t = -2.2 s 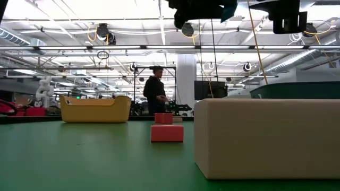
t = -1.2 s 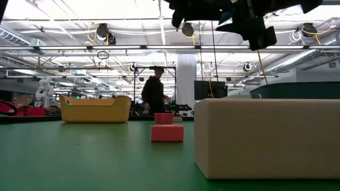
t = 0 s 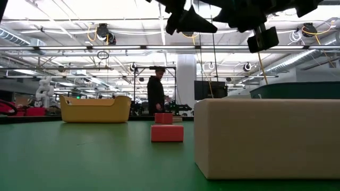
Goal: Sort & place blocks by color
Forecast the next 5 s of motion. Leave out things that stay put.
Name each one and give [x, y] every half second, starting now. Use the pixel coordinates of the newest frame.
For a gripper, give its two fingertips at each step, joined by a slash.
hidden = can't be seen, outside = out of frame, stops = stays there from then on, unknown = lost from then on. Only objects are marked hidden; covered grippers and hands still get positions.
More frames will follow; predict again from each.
blue block: [225, 15] [232, 23] [240, 62] [256, 81] [258, 82] [259, 82] hidden hidden hidden hidden hidden
red cube: [164, 118] [164, 118] [164, 118] [164, 118] [164, 118] [164, 118] [164, 118] [164, 118] [164, 118] [166, 116] [170, 111]
robot's left gripper: [217, 30]/[234, 7] [213, 36]/[232, 11] [211, 39]/[231, 13] [210, 40]/[231, 13] [207, 46]/[227, 23] [186, 71]/[204, 59] [169, 85]/[188, 74] [160, 108]/[182, 98] [160, 113]/[182, 104] [159, 122]/[179, 114] [170, 119]/[174, 118]
robot's right gripper: [209, 3]/[212, 13] [215, 18]/[218, 27] [229, 66]/[234, 72] [242, 83]/[248, 86] [244, 85]/[252, 88] [239, 83]/[252, 89] [248, 88]/[261, 91] [239, 82]/[251, 85] stops

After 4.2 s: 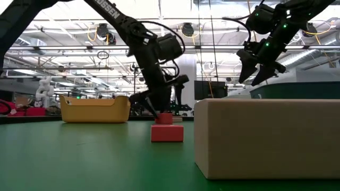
red cube: [164, 118] [168, 114] [171, 109] [174, 94] [126, 77] [97, 101] hidden hidden hidden hidden hidden
robot's left gripper: [159, 118]/[181, 109] [161, 122]/[177, 116] [173, 118]/[176, 117] [177, 93]/[180, 91] [130, 79]/[133, 78] [102, 103]/[105, 103] [105, 105]/[110, 105] [110, 103]/[122, 101] [138, 68]/[145, 61] [133, 49]/[138, 38] [97, 30]/[100, 12]
robot's right gripper: [239, 82]/[250, 85] [238, 82]/[250, 85] [238, 82]/[250, 85] [237, 80]/[248, 84] [230, 75]/[241, 79] [229, 73]/[241, 78] [225, 67]/[236, 74] [218, 59]/[228, 68] [209, 42]/[215, 54] [204, 19]/[207, 38] outside/[198, 17]

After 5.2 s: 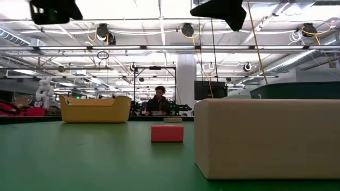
plain wooden rectangular block: [272, 139] [272, 139] [272, 139] [272, 139] [272, 139] [272, 140] [272, 141] [270, 93] [268, 21] hidden hidden
robot's left gripper: [80, 19]/outside outside outside outside outside outside outside outside outside outside outside
robot's right gripper: outside/[191, 11] outside/[201, 35] outside outside outside/[232, 63] outside/[246, 105] outside/[247, 128] [332, 125]/[282, 129] outside outside outside

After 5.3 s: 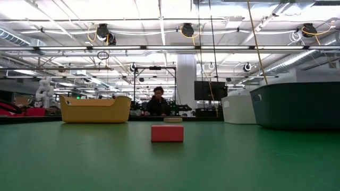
robot's left gripper: outside outside outside outside outside outside outside outside outside [137, 56]/[125, 54] [201, 14]/[204, 8]

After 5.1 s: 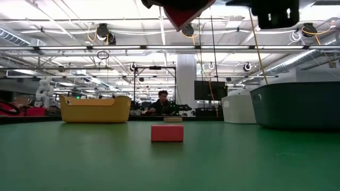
red arch block: [188, 9] [203, 6] [206, 11] [216, 29] [248, 49] [303, 58] hidden hidden hidden hidden hidden
robot's left gripper: [202, 12]/[206, 5] [216, 6]/outside [215, 12]/[221, 8] [217, 10]/outside [214, 18]/[232, 5] [210, 27]/[228, 17] [207, 38]/[228, 22] [169, 66]/[182, 38] [173, 104]/[189, 94] [156, 138]/[165, 147] [160, 141]/[161, 146]
robot's right gripper: outside outside/[210, 13] outside/[204, 19] [202, 21]/[208, 33] [234, 46]/[240, 53] [292, 56]/[300, 61] [294, 59]/[299, 66] [297, 52]/[294, 61] [295, 50]/[289, 60] [291, 48]/[286, 58] [280, 47]/[276, 56]

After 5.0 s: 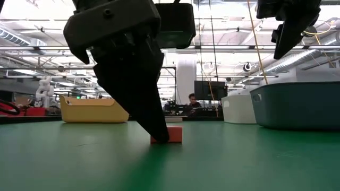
red rectangular block: [166, 135] [179, 91] [143, 46] [110, 76] [96, 101] [100, 101] [104, 102] [107, 103] [107, 103] [108, 104] hidden
robot's left gripper: [160, 141]/[161, 146] [174, 100]/[179, 98] [142, 50]/[147, 49] [108, 77]/[112, 79] [93, 104]/[97, 105] [90, 104]/[102, 107] [93, 103]/[106, 104] [96, 104]/[107, 104] [100, 104]/[109, 104] [106, 104]/[116, 102] [110, 98]/[120, 95]
robot's right gripper: [280, 47]/[276, 56] [277, 45]/[273, 55] [218, 27]/[220, 33] [197, 51]/[203, 54] [190, 69]/[196, 73] [186, 74]/[192, 77] [183, 72]/[189, 75] [181, 68]/[186, 70] [181, 68]/[186, 70] [181, 68]/[186, 70] [179, 61]/[184, 63]

